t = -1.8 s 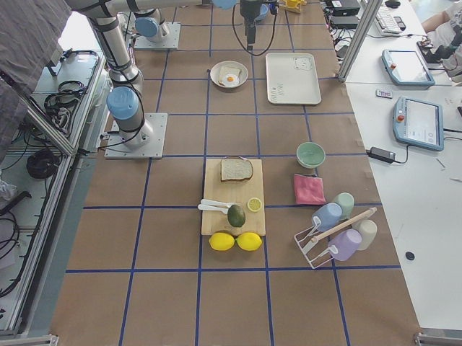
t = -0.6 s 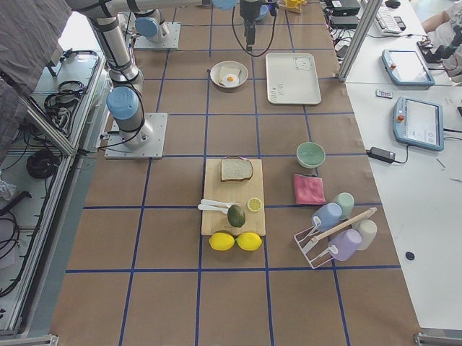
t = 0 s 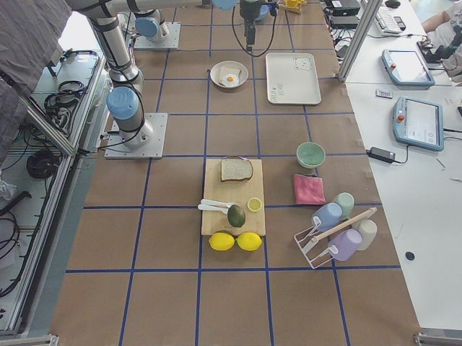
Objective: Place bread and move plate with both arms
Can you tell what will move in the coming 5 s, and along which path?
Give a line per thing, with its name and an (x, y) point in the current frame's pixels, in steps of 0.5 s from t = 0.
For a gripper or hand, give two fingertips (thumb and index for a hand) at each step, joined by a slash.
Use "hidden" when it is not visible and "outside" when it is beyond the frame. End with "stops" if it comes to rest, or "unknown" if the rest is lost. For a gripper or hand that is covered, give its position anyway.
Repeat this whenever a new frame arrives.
person's hand: outside outside outside (404, 11)/(400, 8) (405, 11)/(400, 8) (405, 12)/(401, 9) (407, 16)/(403, 13) (411, 24)/(407, 22) (413, 30)/(409, 27) stops
robot's right gripper: (248, 37)/(249, 51) (249, 38)/(250, 51) (249, 38)/(250, 52) (249, 38)/(250, 52) (252, 44)/(253, 59) (253, 86)/(252, 104) (247, 132)/(247, 153) (245, 161)/(244, 182) (243, 166)/(242, 185) (241, 167)/(240, 185) (240, 167)/(239, 185)

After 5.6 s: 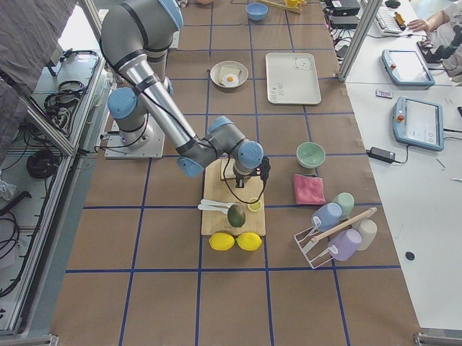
bread slice: (236, 169) (236, 170) (235, 170) (238, 165) (245, 142) (251, 113) (243, 92) (234, 71) (231, 70) (233, 69) (235, 69)
robot's right gripper: (239, 173)/(238, 180) (238, 176)/(238, 178) (237, 176)/(237, 178) (238, 170)/(238, 172) (248, 141)/(248, 144) (259, 91)/(259, 93) (249, 56)/(249, 58) (238, 58)/(237, 60) (234, 62)/(234, 64) (234, 60)/(234, 63) (238, 62)/(238, 73)

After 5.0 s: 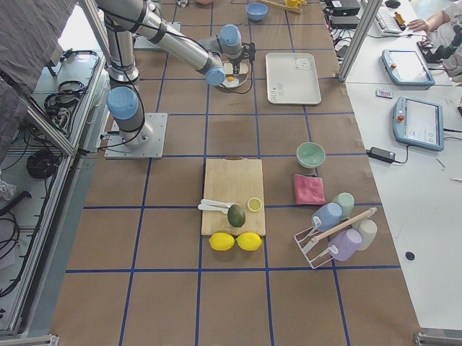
robot's left gripper: outside outside outside outside outside outside (236, 1)/(240, 9) (236, 32)/(241, 42) (228, 51)/(231, 60) (227, 54)/(229, 63) (228, 55)/(229, 63)
robot's right gripper: (238, 62)/(238, 73) (246, 61)/(246, 74) (258, 51)/(259, 63) (261, 44)/(262, 57) (253, 36)/(256, 51) (251, 40)/(254, 53) stops

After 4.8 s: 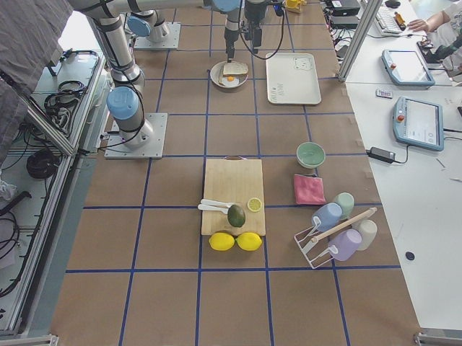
bread slice: (235, 68) (235, 67) (240, 66) (248, 64) (257, 62) (277, 54) (289, 53) (291, 62) (292, 70) stops
white plate with egg toast: (229, 74) (229, 73) (235, 72) (243, 70) (252, 67) (272, 60) (285, 59) (288, 68) (290, 76) stops
robot's left gripper: (227, 54)/(229, 62) (228, 57)/(229, 64) (229, 63)/(229, 64) (235, 60)/(236, 60) (250, 54)/(250, 55) (265, 50)/(265, 50) (280, 46)/(281, 46) (286, 58)/(287, 58) (281, 64)/(283, 65) (277, 43)/(284, 48) (256, 12)/(262, 18)

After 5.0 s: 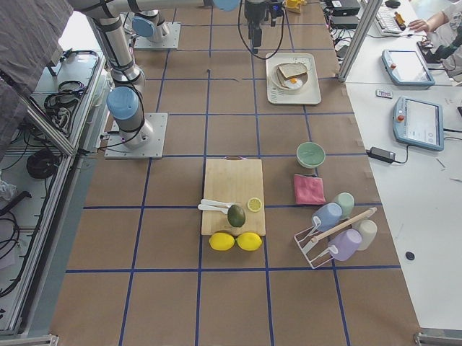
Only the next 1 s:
robot's left gripper: (254, 10)/(260, 16) outside/(242, 4) outside

